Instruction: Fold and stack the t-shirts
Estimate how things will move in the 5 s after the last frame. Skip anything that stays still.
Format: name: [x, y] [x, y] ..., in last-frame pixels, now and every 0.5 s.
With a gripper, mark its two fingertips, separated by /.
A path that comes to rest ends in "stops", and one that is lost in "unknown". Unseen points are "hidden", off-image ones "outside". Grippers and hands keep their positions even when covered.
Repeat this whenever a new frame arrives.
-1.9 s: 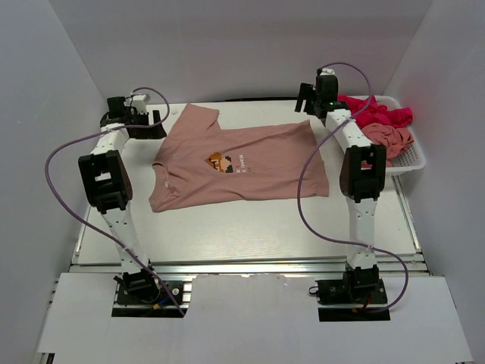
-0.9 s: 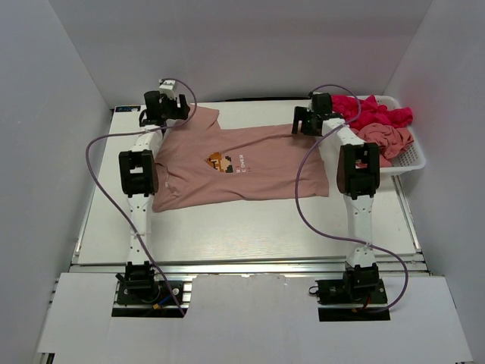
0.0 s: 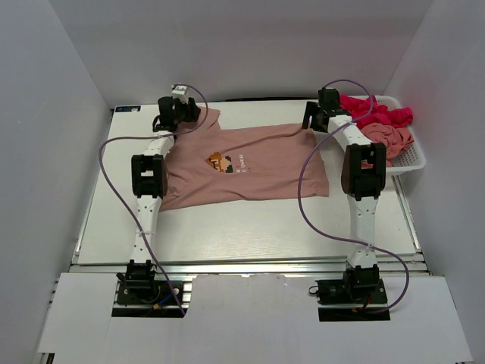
dusty pink printed t-shirt: [234, 161] [234, 161] [234, 161] [234, 161] [234, 161] [234, 161] [234, 161] [234, 161] [234, 160] [233, 157] [232, 151]
robot's left gripper: [191, 108]/[200, 109] [200, 109]/[205, 111] [200, 112]/[202, 113] [200, 113]/[200, 113] [193, 112]/[194, 112] [179, 107]/[196, 112] [185, 101]/[189, 103] [179, 106]/[190, 109] [185, 108]/[186, 109] [185, 108]/[185, 108] [177, 94]/[177, 94]
robot's right gripper: [307, 127]/[326, 130] [307, 125]/[319, 127] [304, 122]/[313, 124] [306, 125]/[306, 125] [303, 126]/[303, 126] [302, 126]/[302, 126] [302, 126]/[302, 126] [301, 126]/[301, 126] [300, 127]/[300, 127] [299, 127]/[299, 127] [306, 102]/[306, 102]

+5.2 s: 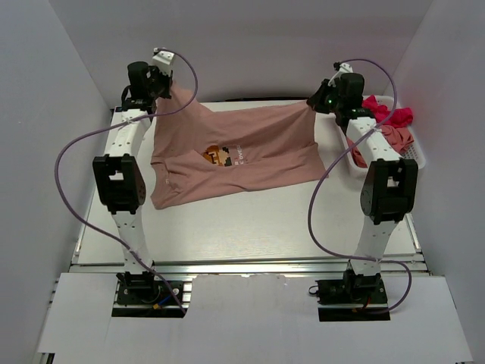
dusty pink printed t-shirt: [231, 149] [233, 161] [234, 162] [234, 156] [233, 154] [234, 156] [234, 158] [237, 164] stops
robot's left gripper: [171, 81]/[171, 81] [170, 118]/[170, 118] [172, 134]/[172, 134] [169, 102]/[169, 102] [171, 98]/[171, 98] [173, 105]/[173, 105] [168, 113]/[168, 113] [175, 143]/[175, 143] [176, 151]/[176, 151] [159, 157]/[177, 164] [169, 156]/[186, 160]
robot's right gripper: [309, 101]/[309, 101] [304, 121]/[304, 121] [298, 117]/[298, 117] [297, 107]/[297, 107] [303, 106]/[303, 106] [299, 120]/[299, 120] [303, 112]/[303, 112] [302, 119]/[302, 119] [301, 123]/[304, 124] [305, 117]/[317, 122] [296, 125]/[307, 129]

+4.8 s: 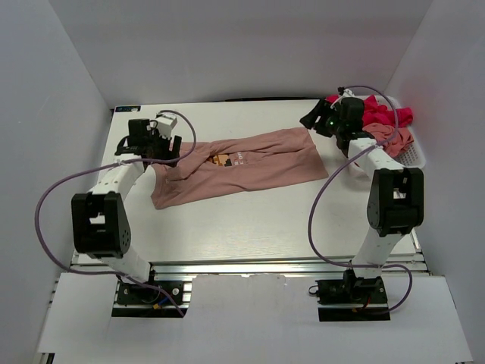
robot's left gripper: [161, 152]/[179, 158] [174, 146]/[190, 150] [179, 143]/[193, 146] [180, 154]/[192, 157] [187, 156]/[187, 156] [185, 155]/[185, 155] [181, 159]/[189, 162] [183, 158]/[189, 160] [187, 159]/[187, 159] [187, 162]/[187, 162] [199, 172]/[199, 172]
robot's right gripper: [301, 120]/[312, 125] [290, 125]/[302, 129] [287, 125]/[299, 128] [288, 124]/[300, 127] [288, 125]/[300, 127] [288, 127]/[299, 129] [288, 127]/[300, 130] [286, 128]/[298, 130] [285, 128]/[297, 130] [284, 129]/[295, 131] [284, 122]/[296, 124]

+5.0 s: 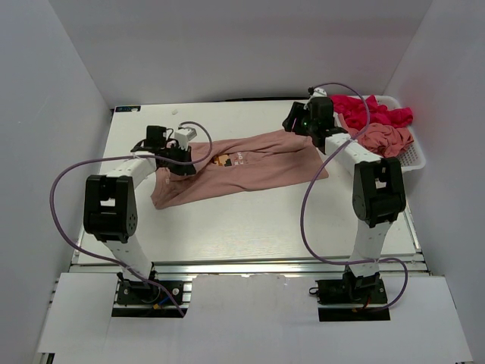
robot's left gripper: [196, 172]/[196, 172] [220, 175]/[224, 177] [194, 166]/[202, 170] [158, 157]/[168, 158] [162, 151]/[171, 152] [165, 155]/[174, 155] stops
robot's right gripper: [284, 123]/[296, 126] [281, 121]/[294, 123] [286, 117]/[299, 119] [299, 121]/[312, 124] [303, 126]/[313, 129] [307, 127]/[307, 127] [314, 122]/[314, 122] [308, 125]/[315, 126] [304, 129]/[306, 129] [308, 128]/[308, 128] [310, 119]/[310, 119]

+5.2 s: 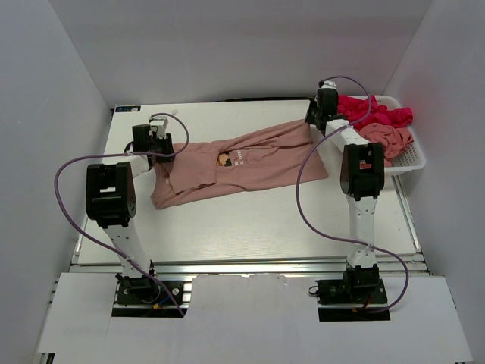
robot's right gripper: [310, 116]/[310, 116] [311, 113]/[311, 113] [310, 98]/[310, 98] [300, 99]/[312, 100] [295, 123]/[305, 125] [299, 126]/[299, 126] [299, 122]/[299, 122] [302, 120]/[302, 120] [304, 141]/[304, 141] [313, 135]/[318, 137] [310, 126]/[315, 128]

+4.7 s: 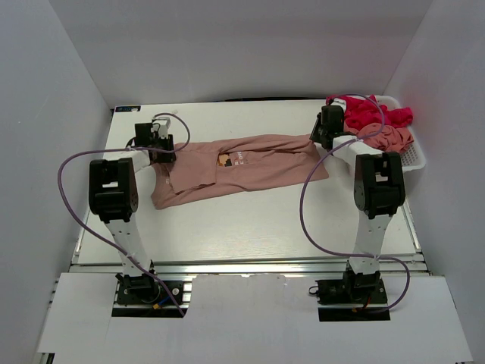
dusty pink printed t-shirt: [237, 167] [237, 167] [237, 167] [237, 167] [233, 162] [231, 160] [229, 161] [227, 162] [224, 164] [226, 170] [227, 174]
robot's left gripper: [167, 157]/[175, 157] [161, 149]/[170, 149] [167, 175]/[176, 174] [166, 171]/[175, 170] [167, 149]/[175, 149] [169, 145]/[177, 144] [169, 144]/[177, 144] [169, 136]/[177, 135] [178, 126]/[187, 126] [211, 121]/[221, 122] [236, 114]/[246, 116]
robot's right gripper: [314, 134]/[319, 136] [296, 125]/[302, 126] [293, 126]/[298, 127] [296, 158]/[302, 160] [286, 160]/[292, 161] [300, 158]/[309, 160] [303, 166]/[312, 168] [283, 178]/[292, 179] [279, 196]/[287, 196] [242, 222]/[250, 218] [223, 239]/[239, 226]

